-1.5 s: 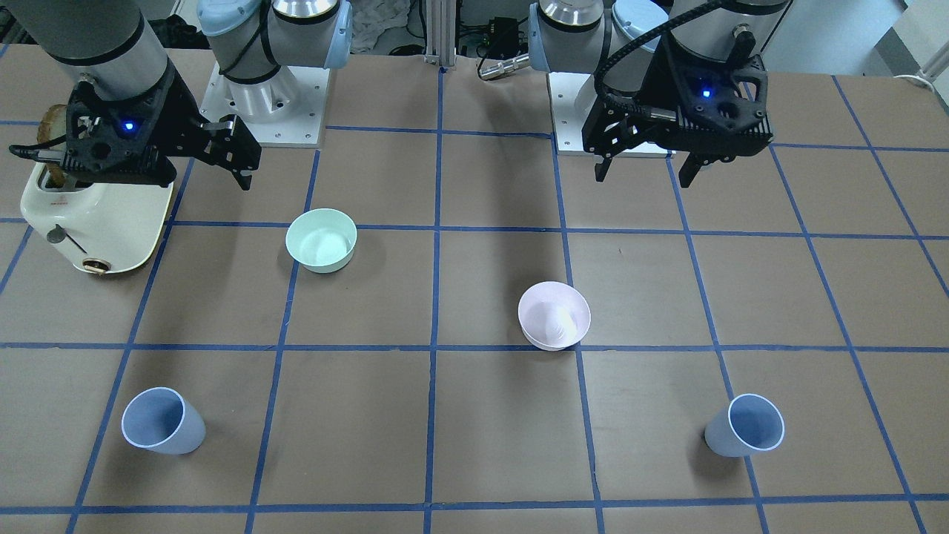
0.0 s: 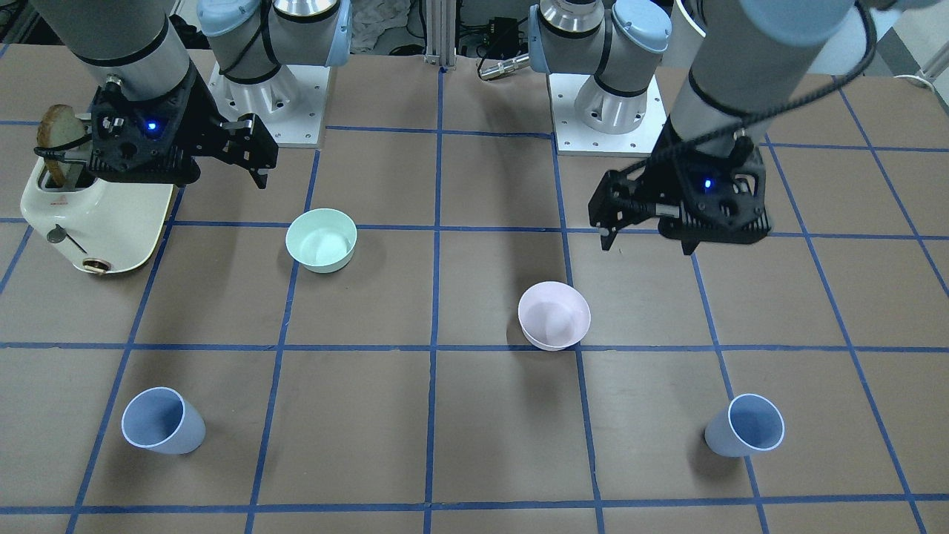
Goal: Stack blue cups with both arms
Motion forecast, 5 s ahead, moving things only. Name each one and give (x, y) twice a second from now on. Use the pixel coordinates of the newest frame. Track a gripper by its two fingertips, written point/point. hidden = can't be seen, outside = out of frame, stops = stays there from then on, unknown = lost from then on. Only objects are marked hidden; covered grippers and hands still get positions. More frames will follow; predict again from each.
blue cup: (744, 426) (744, 426) (744, 426) (741, 427) (726, 431) (711, 436) (658, 421) (571, 391) (483, 360) (437, 342) (432, 338)
robot's left gripper: (681, 252)/(608, 248) (721, 362)/(655, 355) (754, 405)/(691, 401) (747, 418)/(691, 415) (720, 422)/(708, 422) (711, 429)/(708, 429) (626, 431)/(623, 431) (486, 384)/(483, 384) (420, 345)/(417, 346) (409, 336)/(406, 336) (421, 337)/(401, 340)
robot's right gripper: (262, 184)/(188, 182) (262, 184)/(188, 183) (262, 185)/(189, 183) (263, 184)/(190, 183) (261, 191)/(188, 189) (261, 194)/(188, 192) (239, 233)/(165, 231) (173, 349)/(92, 356) (134, 428)/(55, 443) (144, 429)/(70, 444) (159, 416)/(90, 431)

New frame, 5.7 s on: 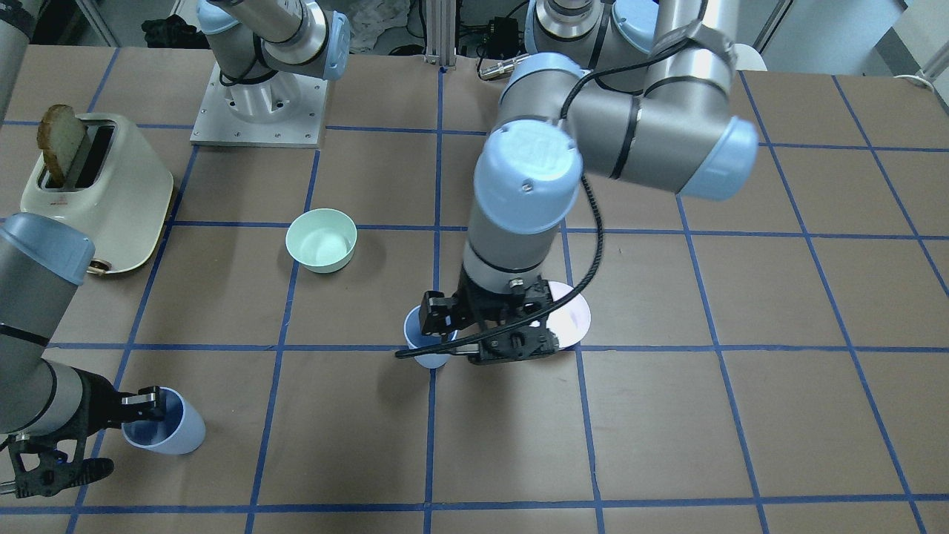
blue cup: (163, 421) (223, 380) (282, 338) (344, 305) (413, 299) (423, 302) (427, 306) (429, 310) (430, 317) stops
robot's left gripper: (509, 331)/(444, 339) (626, 270)/(556, 270) (661, 232)/(589, 230) (662, 222)/(591, 221) (671, 195)/(600, 195) (688, 194)/(615, 197) stops
robot's right gripper: (163, 412)/(121, 421) (138, 416)/(134, 417) (177, 357)/(173, 357) (328, 299)/(325, 299) (387, 293)/(384, 294) (397, 301)/(394, 301) (399, 304)/(395, 304) (402, 305)/(399, 305) (416, 306)/(386, 307) (410, 310)/(343, 311) (307, 299)/(230, 295)

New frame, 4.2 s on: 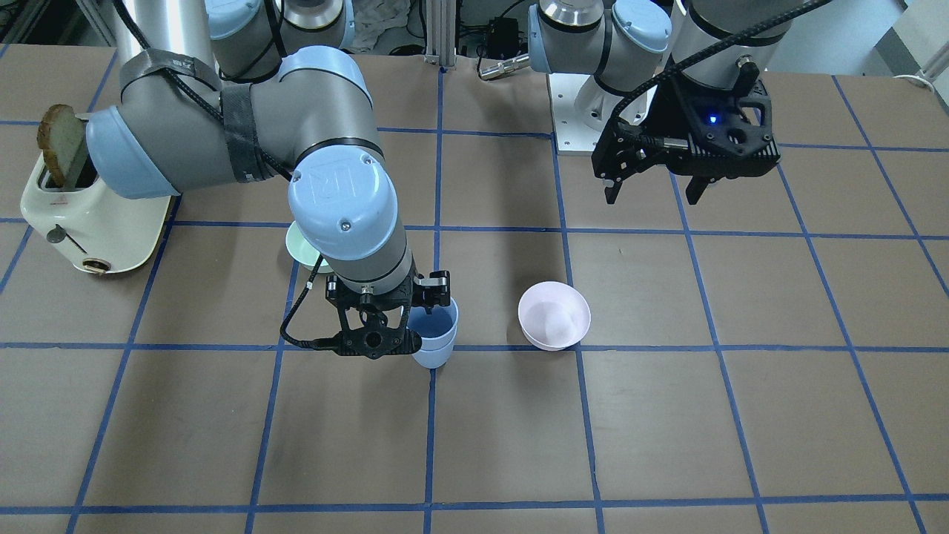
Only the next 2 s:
robot's right gripper: (424, 306)/(374, 308) (359, 314)/(286, 311) (270, 275)/(190, 273) (252, 197)/(173, 194) (264, 183)/(188, 180)

